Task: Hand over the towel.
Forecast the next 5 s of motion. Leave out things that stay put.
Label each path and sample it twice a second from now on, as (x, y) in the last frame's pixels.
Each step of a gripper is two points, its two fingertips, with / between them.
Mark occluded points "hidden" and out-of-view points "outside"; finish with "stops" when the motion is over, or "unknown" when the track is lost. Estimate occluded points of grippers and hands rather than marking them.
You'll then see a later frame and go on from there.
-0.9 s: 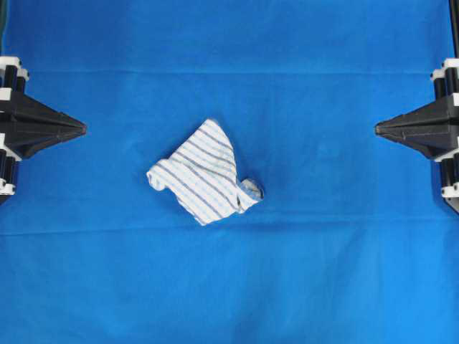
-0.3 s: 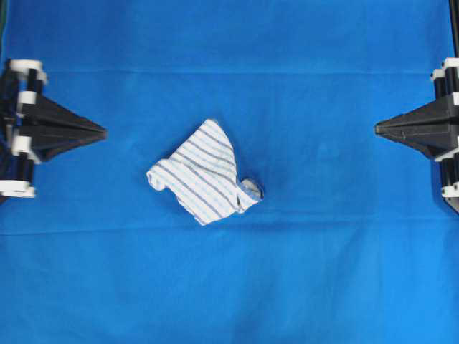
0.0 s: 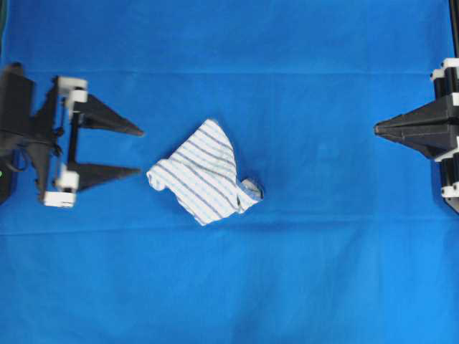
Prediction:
white towel with blue stripes: (204, 176) (204, 176) (208, 176) (212, 174) (216, 167) (220, 155) (221, 151) (205, 157) (184, 158) (181, 162) (195, 160)
robot's left gripper: (142, 129)/(138, 171) (184, 153)/(179, 206) (203, 172)/(199, 219) (203, 193)/(203, 199) (206, 168)/(205, 176) (196, 145)/(195, 154) (198, 146)/(197, 155) (199, 146)/(198, 155) (203, 147)/(202, 155) (203, 146)/(202, 155) (204, 128)/(201, 163)
robot's right gripper: (371, 147)/(369, 130) (368, 149)/(366, 132) (362, 147)/(361, 131) (362, 147)/(361, 131) (363, 145)/(362, 128) (364, 145)/(362, 128) (318, 150)/(317, 132) (221, 192)/(218, 130) (170, 199)/(169, 135) (173, 185)/(173, 155) (176, 182)/(176, 152)

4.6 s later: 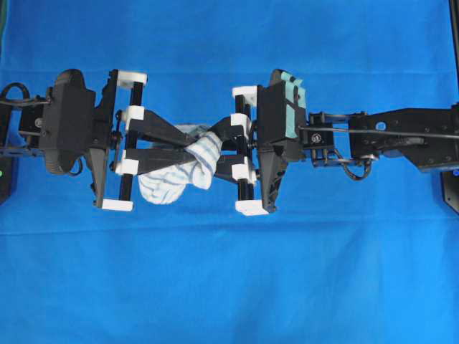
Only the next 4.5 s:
white towel with blue stripes: (181, 163) (199, 159) (217, 156) (224, 135) (226, 147) (221, 154) (207, 142) (201, 135) stops
robot's left gripper: (203, 145)/(202, 154) (198, 114)/(194, 172) (114, 91)/(105, 166) (112, 93)/(103, 167) (112, 93)/(104, 167) (120, 98)/(112, 170) (117, 96)/(108, 169) (117, 96)/(108, 169) (115, 95)/(106, 168) (47, 95)/(35, 167)
robot's right gripper: (174, 186)/(173, 156) (179, 183)/(179, 153) (214, 180)/(212, 150) (222, 160)/(223, 132) (232, 166)/(235, 144) (236, 169)/(238, 148) (233, 171)/(240, 124) (271, 139)/(275, 78) (305, 135)/(307, 72) (370, 140)/(371, 78)

